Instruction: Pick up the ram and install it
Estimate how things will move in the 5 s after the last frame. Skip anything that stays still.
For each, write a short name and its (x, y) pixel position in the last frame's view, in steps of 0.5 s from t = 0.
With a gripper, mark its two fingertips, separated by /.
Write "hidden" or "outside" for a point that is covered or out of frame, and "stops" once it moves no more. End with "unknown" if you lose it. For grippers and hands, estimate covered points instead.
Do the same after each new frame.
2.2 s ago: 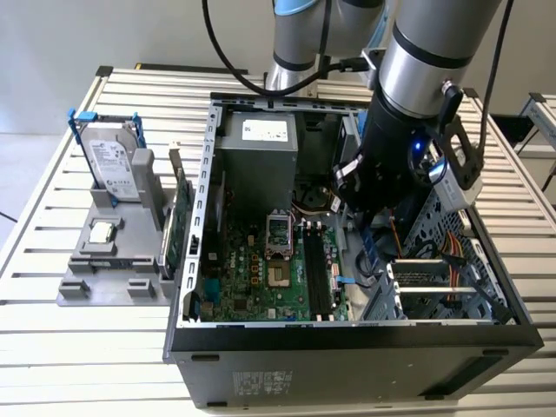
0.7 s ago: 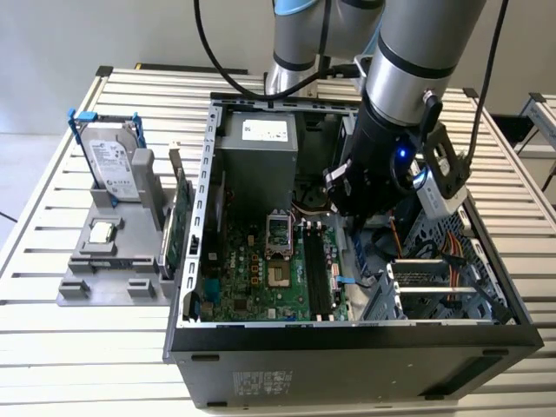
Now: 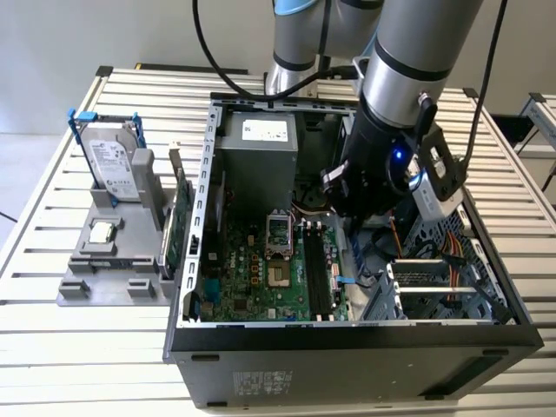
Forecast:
blue RAM stick: (354, 248) (353, 250) (351, 251) (349, 253) (348, 254) (348, 255) (347, 256) (346, 258) (344, 259) (343, 261) (342, 264)
black robot gripper: (348, 235)/(354, 235) (347, 237)/(352, 237) (346, 239)/(351, 239) (344, 242)/(350, 242) (344, 243)/(349, 243) (343, 244)/(349, 244) (343, 245)/(348, 245) (341, 246)/(347, 246) (340, 248)/(345, 248) (339, 249)/(344, 249) (337, 253)/(343, 253)

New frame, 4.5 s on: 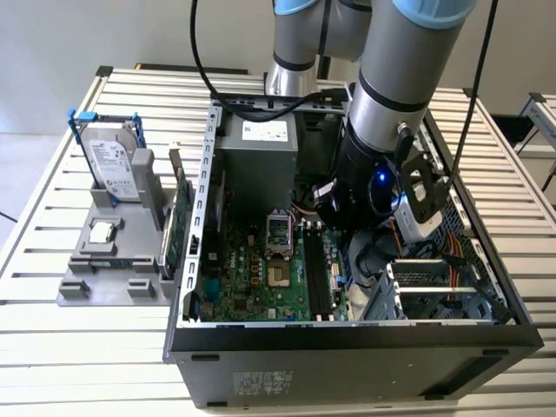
blue RAM stick: (343, 261) (342, 264) (341, 266) (340, 267) (340, 268) (338, 268) (338, 268) (337, 269) (335, 270) stops
black robot gripper: (339, 249)/(344, 249) (337, 253)/(343, 253) (336, 256)/(341, 256) (336, 257)/(341, 257) (335, 258)/(341, 258) (335, 259)/(340, 259) (334, 259)/(339, 259) (333, 260)/(338, 260) (332, 262)/(337, 262) stops

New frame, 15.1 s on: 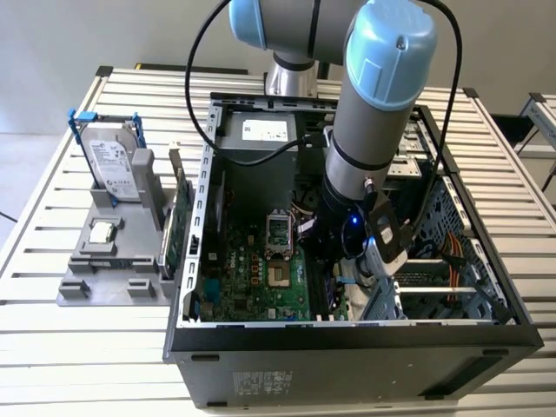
black robot gripper: (324, 270)/(329, 270) (323, 270)/(329, 270) (321, 270)/(331, 270) (318, 269)/(334, 269) (318, 268)/(335, 268) (319, 264)/(336, 264) (320, 259)/(337, 259) (321, 256)/(338, 256) (323, 256)/(336, 256) (324, 256)/(334, 256) (326, 256)/(331, 256)

